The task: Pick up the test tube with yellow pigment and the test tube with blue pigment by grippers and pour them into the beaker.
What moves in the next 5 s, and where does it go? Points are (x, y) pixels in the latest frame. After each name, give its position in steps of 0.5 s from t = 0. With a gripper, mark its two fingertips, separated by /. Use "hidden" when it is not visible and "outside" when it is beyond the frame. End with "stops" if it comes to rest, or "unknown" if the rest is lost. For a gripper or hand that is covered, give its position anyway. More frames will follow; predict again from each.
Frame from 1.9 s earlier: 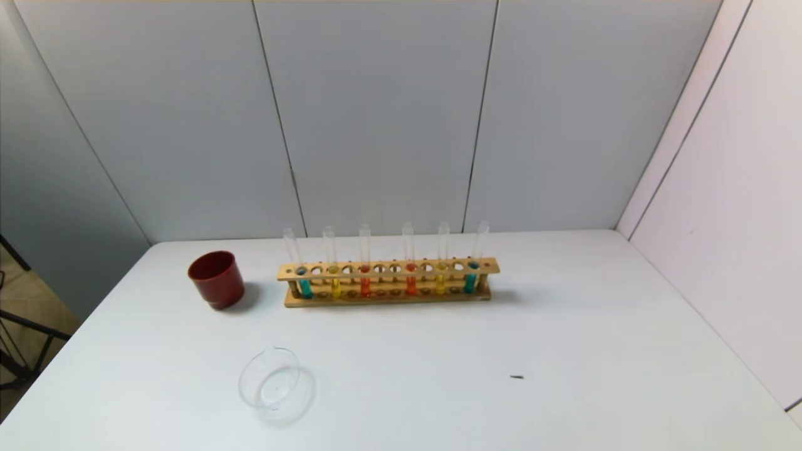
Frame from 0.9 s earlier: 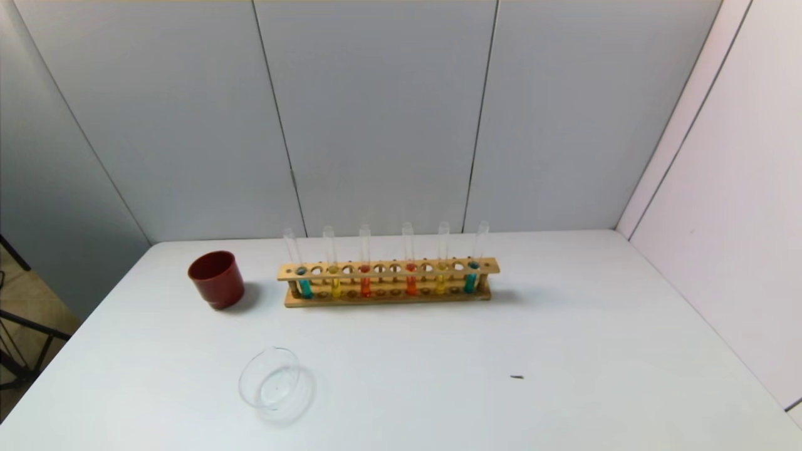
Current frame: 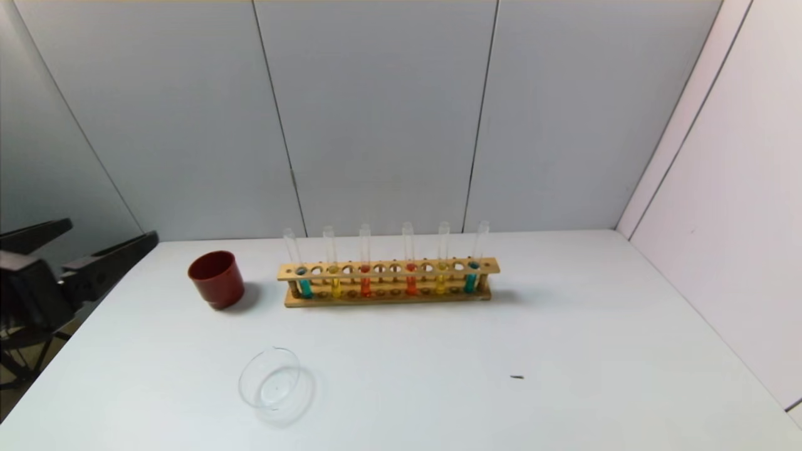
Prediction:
test tube with blue pigment: (298, 264) (298, 264) (298, 264) (298, 264) (298, 264) (298, 264) (296, 262) (291, 247) (291, 236) (283, 234) (272, 236)
robot's left gripper: (65, 224)/(146, 233) (174, 204)/(235, 210) (234, 216)/(285, 223) (250, 231)/(298, 239) (257, 240)/(304, 247) (270, 237)/(301, 242) (283, 239)/(290, 241) (281, 225)/(288, 226) (281, 211)/(288, 212) (284, 203)/(291, 204) (278, 196)/(285, 197)

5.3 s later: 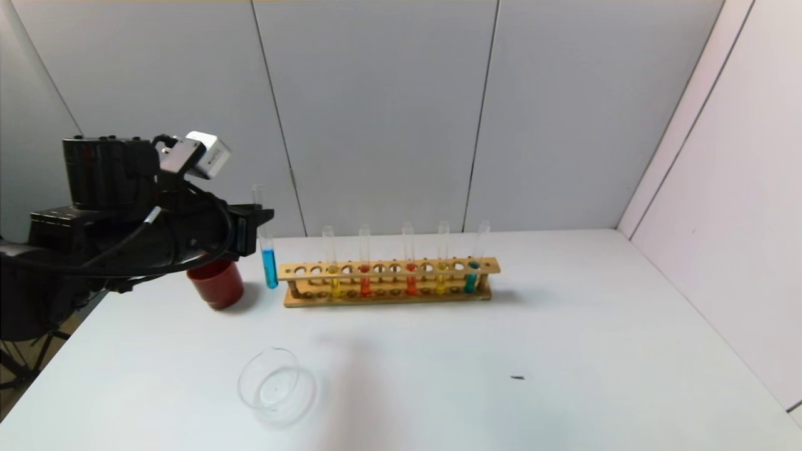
test tube with blue pigment: (264, 237) (232, 291) (199, 345) (200, 371) (202, 398) (195, 409) (195, 411) (196, 408) (191, 406) stops
robot's left gripper: (262, 204)/(270, 206) (216, 245)/(225, 249) (208, 298)/(216, 303) (223, 336)/(230, 342) (223, 360)/(229, 366) (220, 373)/(226, 380) (225, 375)/(230, 382) (222, 379)/(227, 387) (220, 376)/(225, 384) (219, 373)/(223, 382) (228, 371)/(232, 379)

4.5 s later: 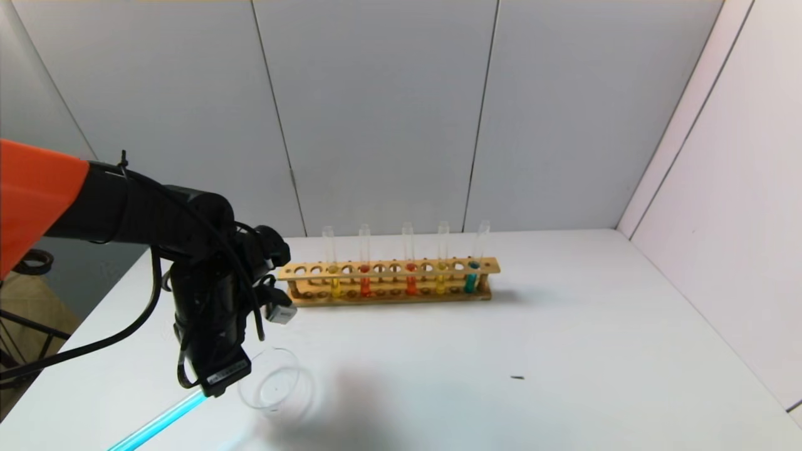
test tube with blue pigment: (187, 403) (186, 403) (186, 401) (187, 397) (189, 393) (190, 389) (190, 386) (190, 385) (191, 385) (190, 350) (188, 302)
robot's left gripper: (218, 374)/(223, 382) (228, 371)/(232, 379) (229, 365)/(233, 374) (231, 367)/(235, 375) (235, 363)/(238, 371) (233, 365)/(236, 374) (235, 363)/(237, 372) (235, 364)/(237, 373) (235, 364)/(237, 373) (242, 348)/(245, 357) (225, 280)/(232, 286)

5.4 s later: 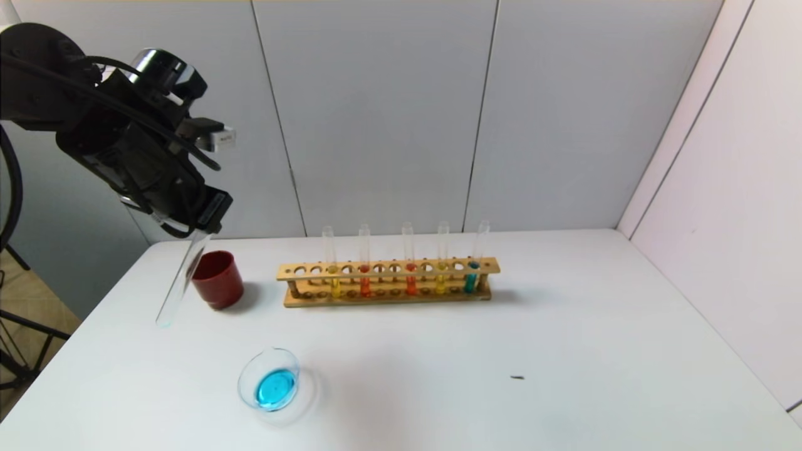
test tube with blue pigment: (187, 264) (192, 214) (207, 208) (212, 226) (214, 241) (215, 252) (215, 256) (217, 257) stops
robot's left gripper: (206, 221)/(215, 224) (195, 175)/(204, 177) (200, 175)/(208, 175) (206, 194)/(214, 194) (206, 209)/(214, 209) (213, 216)/(221, 216) (211, 222)/(219, 222) (206, 223)/(215, 223) (191, 225)/(221, 224) (175, 220)/(232, 219) (209, 214)/(268, 219)

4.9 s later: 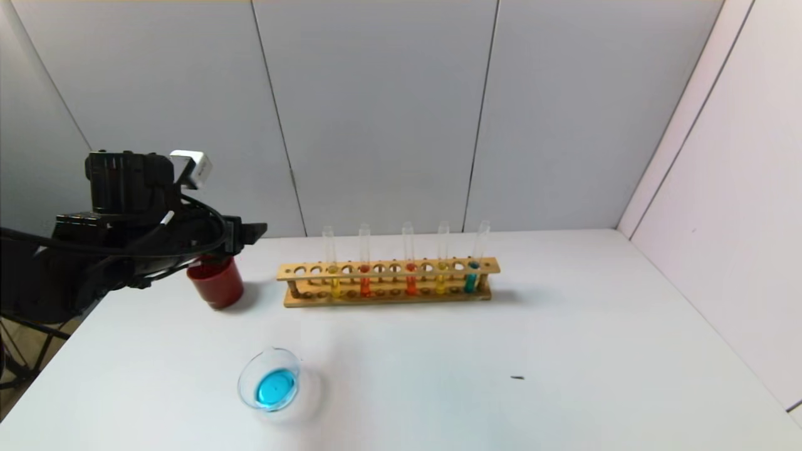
test tube with yellow pigment: (332, 262) (332, 262) (332, 262) (332, 262) (332, 262) (332, 262) (332, 262) (331, 261) (329, 255) (328, 242) (326, 223)
robot's left gripper: (197, 217)/(256, 220) (238, 214)/(297, 222) (274, 222)/(332, 229) (296, 240)/(351, 246) (304, 239)/(356, 245) (301, 235)/(353, 240) (313, 238)/(342, 241) (324, 239)/(332, 240) (323, 230)/(330, 231) (321, 218)/(329, 219) (320, 198)/(328, 199)

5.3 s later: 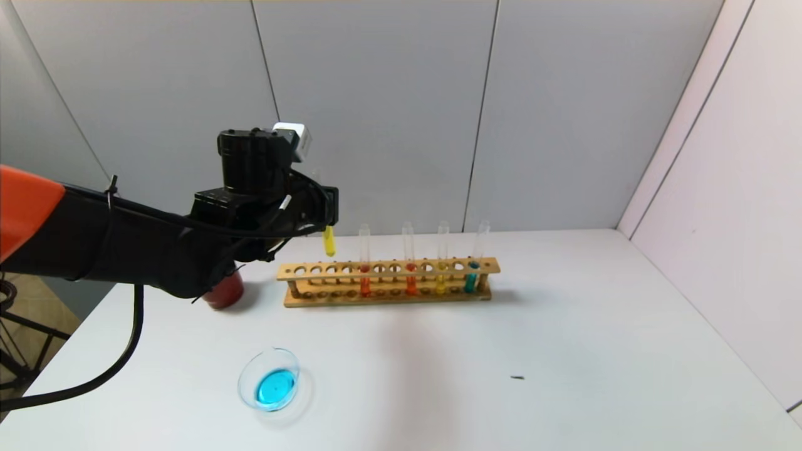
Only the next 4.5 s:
test tube with yellow pigment: (325, 213) (281, 239) (238, 266) (212, 314) (188, 356) (170, 386) (177, 401) stops
robot's left gripper: (319, 183)/(328, 184) (299, 178)/(308, 180) (242, 232)/(250, 236) (214, 283)/(221, 288) (211, 318)/(217, 326) (207, 342)/(212, 350) (212, 360)/(216, 368) (220, 373)/(224, 381) stops

